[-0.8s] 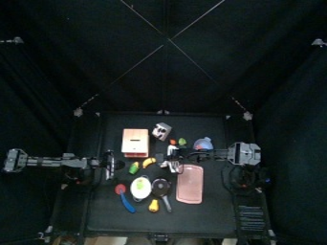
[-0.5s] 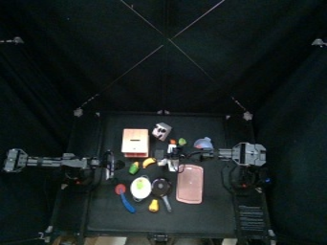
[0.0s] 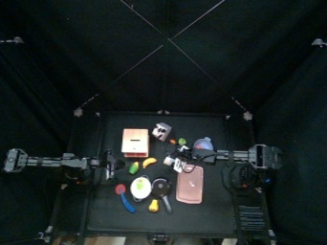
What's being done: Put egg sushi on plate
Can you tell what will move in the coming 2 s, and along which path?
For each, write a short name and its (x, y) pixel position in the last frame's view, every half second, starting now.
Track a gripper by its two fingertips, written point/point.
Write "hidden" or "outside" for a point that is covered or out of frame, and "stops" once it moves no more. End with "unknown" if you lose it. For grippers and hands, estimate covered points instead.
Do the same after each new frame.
egg sushi: (168, 161) (177, 168) (185, 176) (187, 178) (187, 179)
robot's right gripper: (169, 168)/(172, 160) (179, 175)/(183, 170) (186, 182)/(191, 179) (186, 185)/(193, 180) (187, 183)/(194, 177)

